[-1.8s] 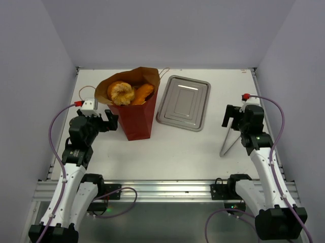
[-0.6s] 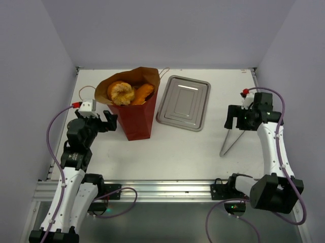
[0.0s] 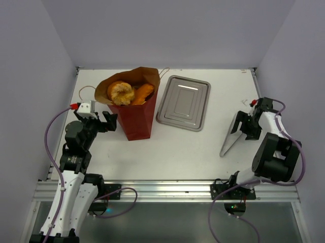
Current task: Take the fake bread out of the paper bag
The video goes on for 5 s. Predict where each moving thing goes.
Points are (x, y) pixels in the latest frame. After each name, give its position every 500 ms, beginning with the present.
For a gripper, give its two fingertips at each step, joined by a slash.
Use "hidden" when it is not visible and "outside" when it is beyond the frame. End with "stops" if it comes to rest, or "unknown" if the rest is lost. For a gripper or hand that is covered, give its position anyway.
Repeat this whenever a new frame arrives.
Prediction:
metal tongs: (234, 134) (234, 134) (234, 134) (230, 130) (228, 127) (228, 127) (229, 127) (230, 126) (230, 121) (226, 111) (225, 109)
robot's left gripper: (98, 112)/(116, 113) (98, 112)/(116, 113) (98, 112)/(116, 113) (98, 112)/(117, 113) (99, 112)/(117, 114) (100, 112)/(118, 114) (100, 112)/(118, 114) (100, 112)/(118, 114) (103, 112)/(121, 115) (97, 98)/(115, 99) (93, 98)/(111, 96)
robot's right gripper: (232, 133)/(245, 139) (232, 134)/(242, 139) (236, 134)/(241, 136) (236, 123)/(238, 124) (230, 113)/(239, 114) (227, 123)/(244, 121) (221, 134)/(236, 133) (225, 129)/(234, 129) (230, 122)/(231, 121) (223, 113)/(226, 112) (221, 112)/(225, 110)

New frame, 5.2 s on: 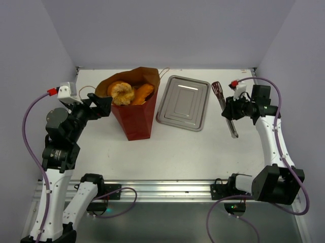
red paper bag: (131, 101) (131, 101) (131, 101) (131, 101) (131, 101) (131, 101) (131, 101) (131, 101) (130, 101) (120, 103) (117, 104)
metal tongs: (225, 109) (226, 111) (227, 110) (226, 114) (225, 113) (221, 112) (219, 115) (218, 114) (206, 108) (184, 108) (172, 114)
round orange bread: (121, 93) (121, 93) (121, 93) (121, 93) (121, 93) (121, 93) (121, 93) (121, 93) (124, 93) (131, 108) (136, 112)
orange-brown bread loaf: (142, 95) (142, 95) (142, 95) (142, 95) (142, 95) (142, 95) (142, 95) (142, 95) (141, 95) (127, 99) (123, 100)
oval bread roll: hidden hidden hidden hidden hidden hidden hidden hidden (116, 105) (111, 113) (115, 117)
robot's left gripper: (93, 98)/(111, 96) (99, 99)/(117, 99) (114, 101)/(128, 105) (117, 102)/(131, 107) (107, 100)/(124, 103) (90, 97)/(109, 93) (92, 107)/(107, 99) (97, 105)/(108, 98) (102, 93)/(102, 93) (100, 78)/(100, 78) (107, 84)/(107, 84)
robot's right gripper: (222, 114)/(226, 112) (223, 116)/(228, 114) (224, 116)/(230, 113) (223, 118)/(228, 114) (221, 117)/(227, 113) (217, 116)/(222, 113) (215, 119)/(220, 116) (214, 120)/(219, 116) (203, 112)/(206, 106) (183, 108)/(185, 102) (166, 125)/(167, 118)

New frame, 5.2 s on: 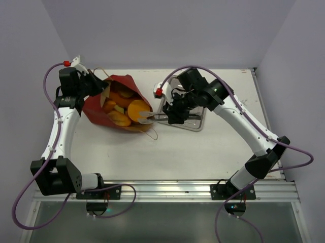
red paper bag: (117, 105) (118, 106) (119, 108) (119, 108) (120, 108) (120, 108) (120, 108) stops
metal tongs: (170, 117) (165, 119) (163, 124) (162, 126) (163, 127) (164, 128) (166, 128) (167, 129) (166, 130) stops
round orange bread: (138, 111) (140, 113) (141, 116) (140, 115) (141, 115) (142, 116) (142, 116) (143, 117) (142, 119) stops
long twisted bread: (108, 106) (109, 108) (110, 110) (110, 110) (110, 111) stops
orange-brown bread loaf: (123, 100) (125, 101) (126, 102) (126, 102) (126, 103) (126, 103) stops
oval bread roll: (118, 118) (119, 120) (120, 122) (120, 123) stops
pale sandwich wedge: (118, 109) (120, 110) (121, 113) (121, 113) (122, 113) (122, 113) stops
robot's left gripper: (108, 83)/(108, 83) (110, 86)/(110, 86) (110, 88)/(110, 88) stops
robot's right gripper: (169, 123)/(170, 116) (164, 124)/(165, 117) (164, 131)/(164, 123) (163, 131)/(162, 124) (164, 131)/(164, 123) (165, 128)/(165, 120) (165, 129)/(165, 122) (166, 131)/(166, 123) (167, 131)/(167, 123) (169, 129)/(169, 125) (170, 128)/(169, 125)

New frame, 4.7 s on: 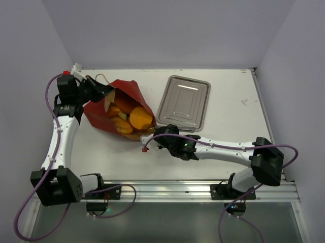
metal tongs: (166, 132) (167, 131) (168, 130) (169, 128) (170, 127) (177, 118) (191, 102) (201, 94) (201, 89) (202, 96) (202, 105)
round orange bread: (141, 119) (141, 118) (142, 119) (142, 122) (142, 124) (148, 114) (161, 92) (180, 80) (191, 75) (197, 81) (197, 86)
robot's right gripper: (170, 129)/(169, 125) (170, 128)/(169, 124) (168, 128)/(168, 125) (169, 129)/(169, 126) (170, 128)/(170, 124) (172, 124)/(172, 120) (192, 102)/(194, 98) (207, 91)/(210, 88) (209, 86)/(211, 83) (212, 90)/(213, 87) (212, 99)/(213, 96)

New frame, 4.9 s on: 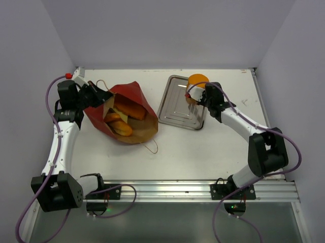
metal tongs: (202, 105) (203, 105) (202, 106) (201, 111) (172, 119) (147, 126) (142, 131) (140, 133) stops
long twisted bread: (110, 117) (110, 117) (110, 117) (109, 117) (110, 124) (114, 129) stops
robot's right gripper: (212, 99)/(213, 96) (210, 100)/(213, 96) (209, 100)/(212, 95) (200, 105)/(203, 99) (163, 133)/(163, 126) (146, 127)/(147, 119) (144, 134)/(144, 126) (144, 138)/(144, 130) (144, 137)/(145, 129) (142, 138)/(144, 130) (142, 139)/(144, 131)

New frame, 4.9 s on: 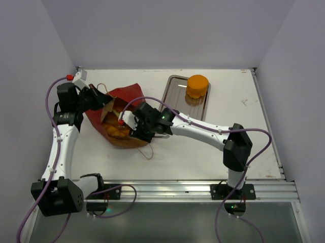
metal tongs: (140, 135) (142, 138) (144, 136) (149, 131) (155, 126) (168, 128) (186, 134) (202, 131) (211, 114) stops
long twisted bread: (115, 131) (114, 131) (112, 130) (112, 125) (112, 120) (118, 121) (131, 123) (144, 109) (172, 86) (177, 92) (183, 95)
robot's left gripper: (112, 98)/(112, 98) (112, 98)/(112, 98) (112, 98)/(112, 98) (112, 98)/(112, 98) (112, 98)/(112, 98) (110, 97)/(110, 97) (108, 95)/(108, 95) (106, 94)/(106, 94) (105, 94)/(105, 94) (108, 96)/(108, 96) (109, 97)/(109, 97)
robot's right gripper: (142, 139)/(144, 131) (143, 142)/(146, 134) (144, 140)/(146, 135) (149, 133)/(150, 131) (154, 128)/(155, 126) (167, 129)/(168, 127) (187, 136)/(188, 134) (202, 133)/(202, 130) (209, 115)/(211, 113) (203, 119)/(205, 119) (206, 117)/(207, 117)

